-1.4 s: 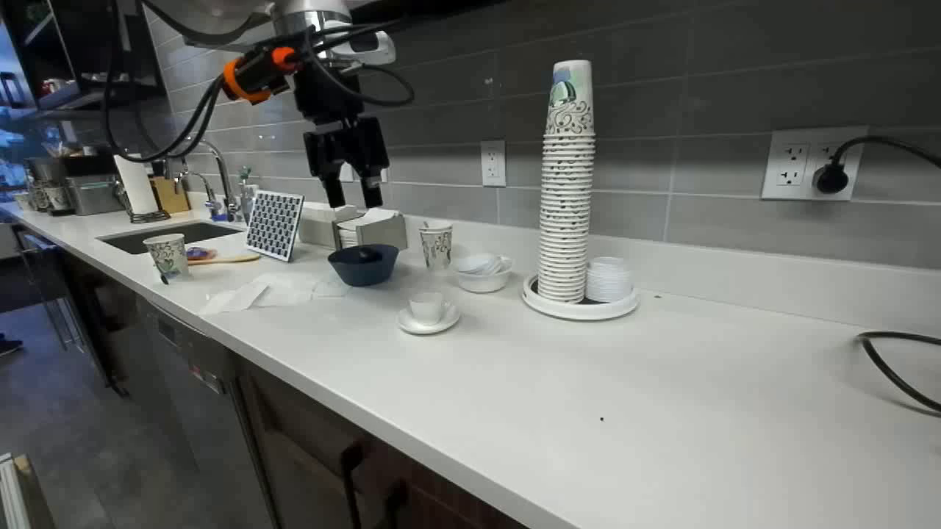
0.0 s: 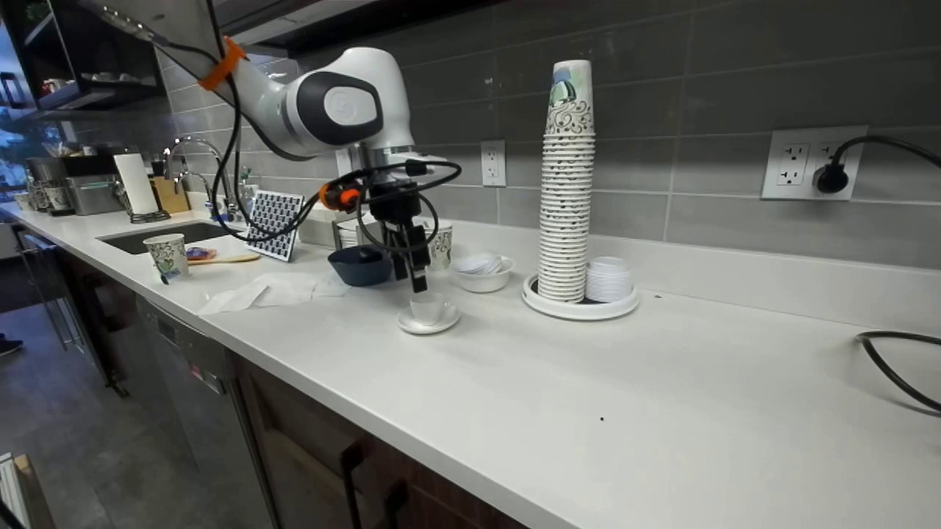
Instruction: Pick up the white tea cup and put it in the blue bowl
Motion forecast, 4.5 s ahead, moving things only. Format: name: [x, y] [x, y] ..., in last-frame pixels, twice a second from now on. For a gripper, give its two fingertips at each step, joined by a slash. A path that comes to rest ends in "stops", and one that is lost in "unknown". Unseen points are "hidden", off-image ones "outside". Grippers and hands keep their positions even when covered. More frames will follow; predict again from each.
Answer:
white tea cup: [426, 307] [426, 307] [416, 282] [405, 256] [388, 237] [354, 239] [327, 242] [340, 251] [347, 256] [348, 257]
gripper: [421, 291]/[404, 280] [435, 306]/[421, 296] [433, 321]/[428, 317] [429, 294]/[428, 293] [389, 227]/[387, 227] [325, 231]/[322, 231] [340, 242]/[337, 242] [354, 251]/[351, 251] [361, 254]/[352, 254] [368, 231]/[343, 229]

